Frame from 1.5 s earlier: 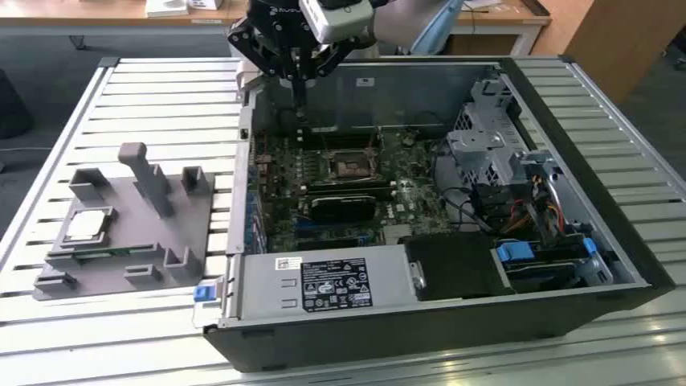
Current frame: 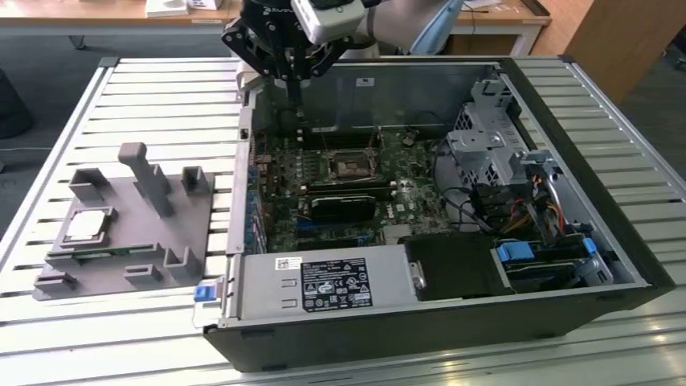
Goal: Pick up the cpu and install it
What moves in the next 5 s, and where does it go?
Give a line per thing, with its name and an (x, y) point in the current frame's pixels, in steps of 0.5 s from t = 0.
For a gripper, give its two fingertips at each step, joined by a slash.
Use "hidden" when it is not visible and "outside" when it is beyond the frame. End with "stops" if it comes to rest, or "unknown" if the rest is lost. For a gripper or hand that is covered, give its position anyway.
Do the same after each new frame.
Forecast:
gripper: (297, 116)/(297, 116) (293, 116)/(292, 116) (290, 117)/(289, 117) (288, 117)/(287, 117) (285, 117)/(285, 117) (283, 118)/(283, 118) (281, 118)/(280, 118) (279, 118)/(278, 118) (276, 119)/(276, 119) stops

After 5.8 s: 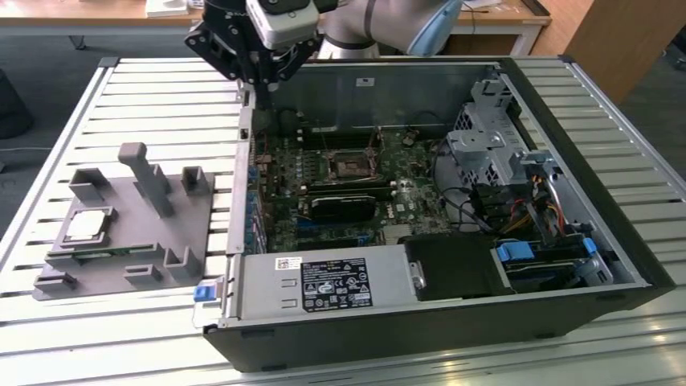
gripper: (268, 120)/(268, 120) (266, 120)/(266, 120) (264, 121)/(263, 121) (261, 121)/(260, 121) (258, 121)/(257, 121) (255, 122)/(255, 122) (253, 122)/(253, 122) (250, 122)/(249, 122) (246, 122)/(245, 122) (243, 123)/(242, 123) (240, 123)/(239, 123)

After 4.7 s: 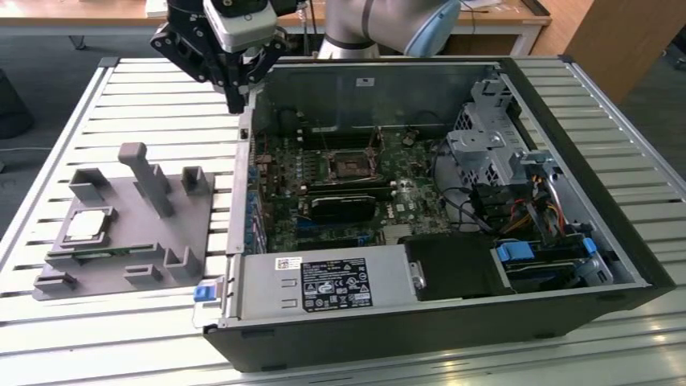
gripper: (241, 123)/(241, 123) (239, 123)/(238, 123) (236, 124)/(235, 124) (233, 124)/(232, 124) (230, 124)/(229, 124) (227, 125)/(226, 125) (224, 125)/(223, 125) (218, 126)/(218, 126) (214, 126)/(213, 126) (211, 127)/(210, 127) (208, 128)/(207, 128)

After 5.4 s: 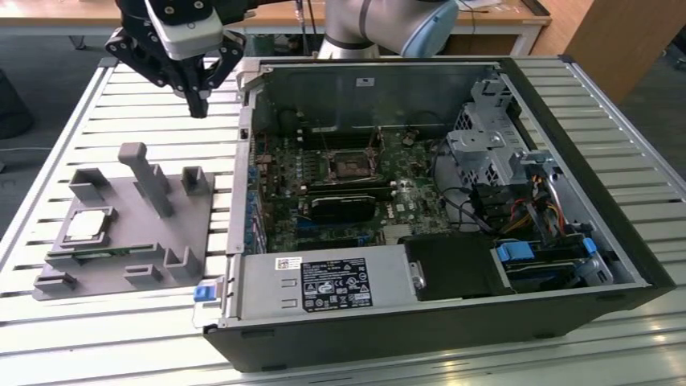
gripper: (205, 128)/(205, 128) (202, 128)/(202, 128) (200, 129)/(200, 129) (199, 129)/(198, 129) (197, 130)/(196, 130) (195, 130)/(194, 130) (193, 131)/(192, 131) (191, 131)/(190, 131) (189, 132)/(189, 132) stops

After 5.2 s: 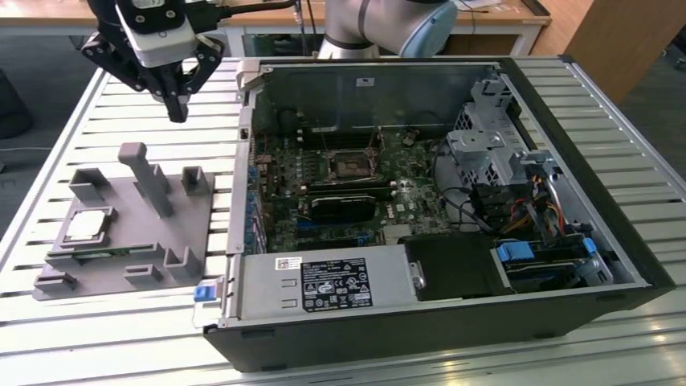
gripper: (185, 133)/(184, 133) (183, 133)/(182, 133) (181, 133)/(181, 133) (179, 134)/(179, 134) (178, 134)/(177, 134) (176, 135)/(175, 135) (174, 135)/(174, 135) (172, 136)/(172, 136) (171, 136)/(170, 136) stops

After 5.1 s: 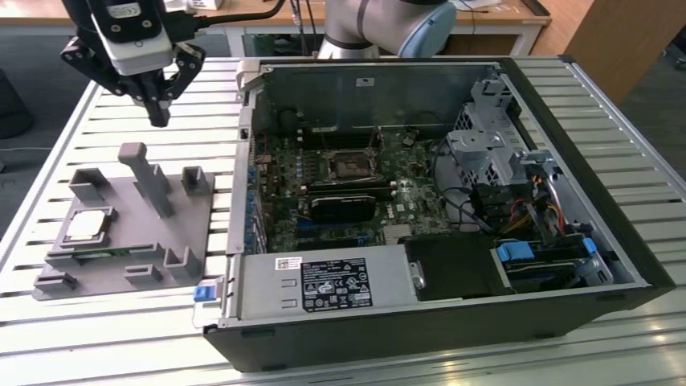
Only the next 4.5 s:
gripper: (167, 137)/(166, 137) (165, 138)/(164, 138) (163, 138)/(163, 138) (161, 139)/(161, 139) (159, 139)/(158, 139) (157, 140)/(156, 140) (154, 140)/(154, 140) (152, 141)/(151, 141) stops

